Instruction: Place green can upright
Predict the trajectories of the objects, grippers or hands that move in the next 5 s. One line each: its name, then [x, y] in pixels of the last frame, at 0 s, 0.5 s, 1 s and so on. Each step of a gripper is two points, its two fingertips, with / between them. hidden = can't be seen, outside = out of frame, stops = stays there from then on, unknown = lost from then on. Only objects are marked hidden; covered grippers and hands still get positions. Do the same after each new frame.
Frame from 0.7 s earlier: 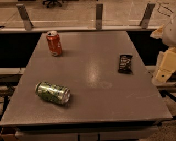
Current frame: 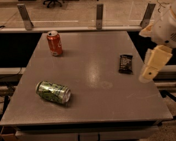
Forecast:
green can: [53, 92] [54, 91] [54, 92] [53, 92] [53, 93] [53, 92] [53, 90] [53, 84] [55, 71] [58, 60] [62, 55]
robot gripper: [143, 81]/[140, 34] [107, 82]/[107, 37] [77, 90]/[81, 45] [56, 99]/[64, 56] [46, 105]/[56, 63] [43, 108]/[53, 72] [44, 102]/[51, 79] [45, 93]/[49, 77] [45, 79]/[50, 63] [47, 66]/[52, 51] [51, 61]/[55, 45]

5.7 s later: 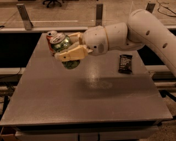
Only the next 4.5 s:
green can: [65, 51] [70, 59] [74, 66] [77, 73] [79, 77] [82, 80] [83, 80] stops
robot gripper: [56, 56]/[61, 40] [63, 65]/[66, 48] [68, 74]/[70, 56] [72, 80]/[74, 62] [75, 84]/[76, 66] [78, 89]/[80, 70] [90, 95]/[84, 67] [104, 97]/[90, 61] [120, 85]/[108, 51] [132, 75]/[122, 43]

